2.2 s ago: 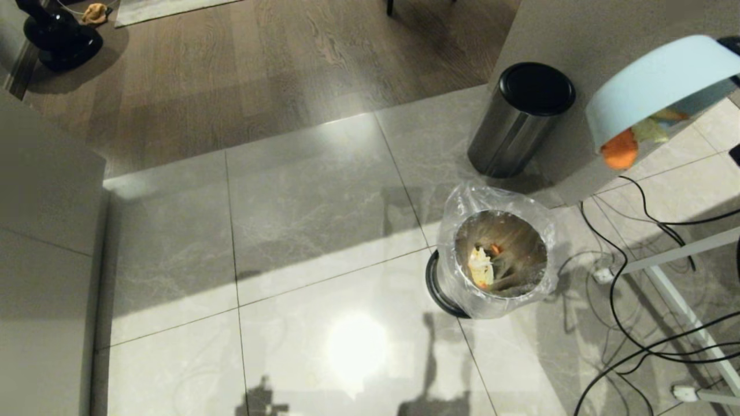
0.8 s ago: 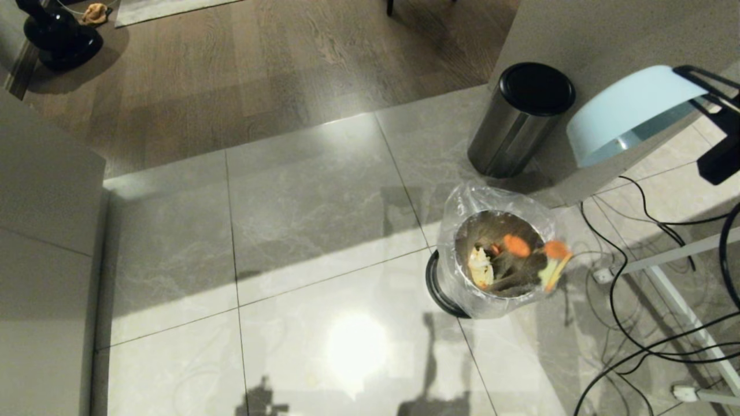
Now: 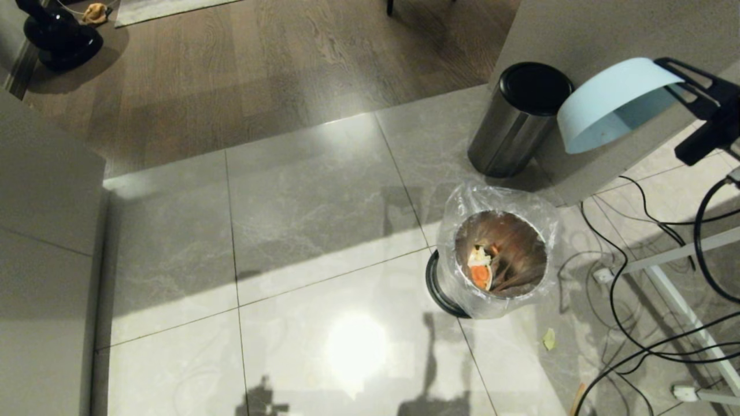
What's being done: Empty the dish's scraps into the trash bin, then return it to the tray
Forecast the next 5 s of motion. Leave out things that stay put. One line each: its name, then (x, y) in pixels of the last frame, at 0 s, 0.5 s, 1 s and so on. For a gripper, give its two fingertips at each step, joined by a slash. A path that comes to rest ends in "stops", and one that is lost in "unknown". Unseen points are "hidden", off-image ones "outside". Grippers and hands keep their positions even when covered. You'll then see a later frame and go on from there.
light blue bowl: (622, 106) (626, 177) (631, 248) (651, 331) (688, 393) (700, 415) stops
robot's right gripper: (656, 64)/(659, 61) (674, 41)/(677, 37) (641, 143)/(643, 141) (679, 304)/(682, 303) (729, 385)/(733, 383) outside outside outside stops

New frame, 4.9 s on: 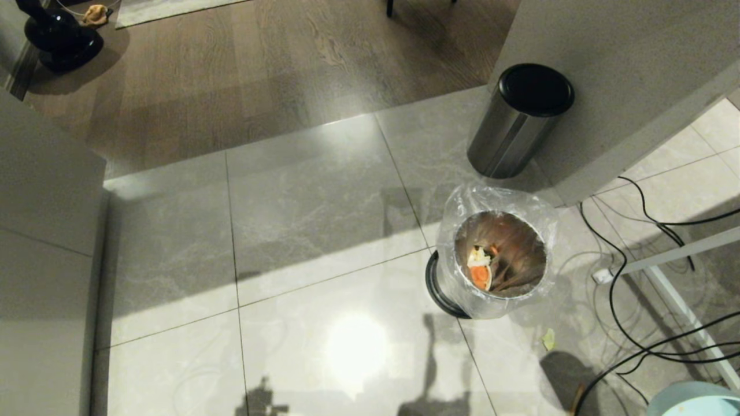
light blue bowl: (704, 415) (706, 415) (709, 415) (717, 415) stops

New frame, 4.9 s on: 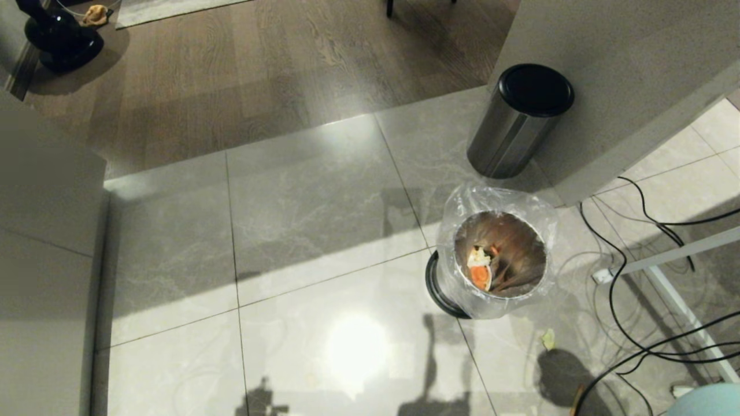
orange carrot slice: (481, 276) (481, 276) (477, 283) (473, 296) (471, 311) (468, 325) hidden hidden hidden hidden hidden
pale green leaf scrap: (549, 340) (549, 340) (547, 348) (544, 362) (542, 378) (540, 395) (540, 402) stops

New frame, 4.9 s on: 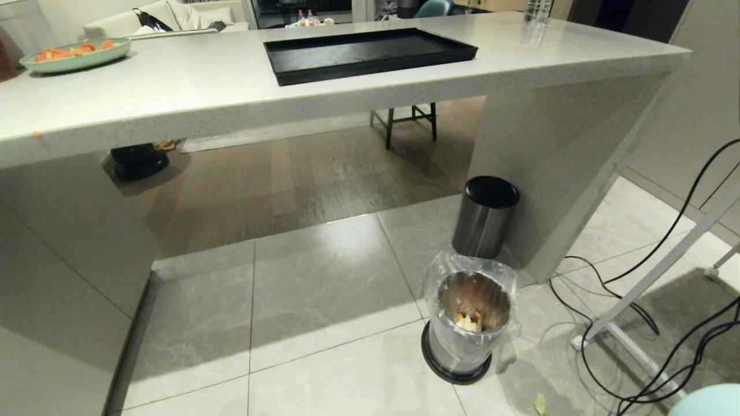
pale green leaf scrap: (540, 404) (550, 405) (561, 406) (575, 409) (575, 409) (575, 409) hidden hidden hidden hidden hidden

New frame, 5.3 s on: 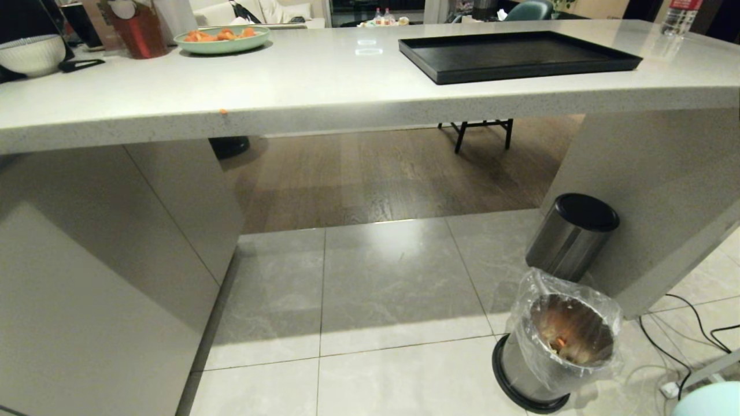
light blue bowl: (724, 415) (724, 415) (724, 415) (724, 415) (724, 415) (724, 415) (724, 415) (724, 415) (724, 415) (732, 415) (739, 415)

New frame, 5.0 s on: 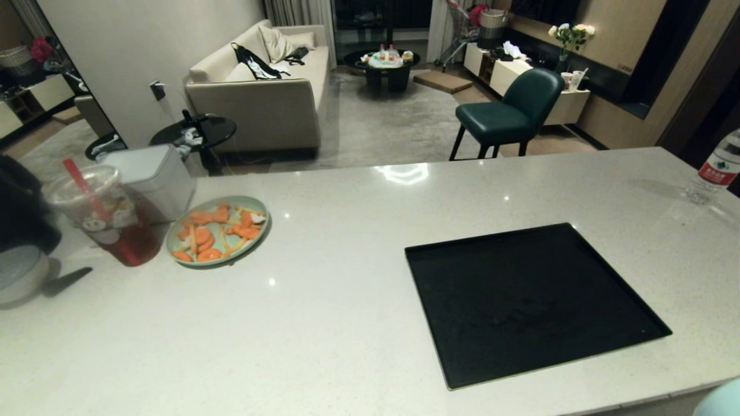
light blue bowl: (739, 415) (727, 327) (650, 221) (550, 250) (521, 272) (528, 292) (520, 289) stops
robot's right gripper: outside outside (669, 241)/(671, 243) (562, 274)/(564, 276) (545, 298)/(547, 300) (552, 315)/(554, 317) (537, 300)/(561, 325) (536, 277)/(585, 317) (584, 242)/(603, 254) (674, 246)/(675, 247) outside

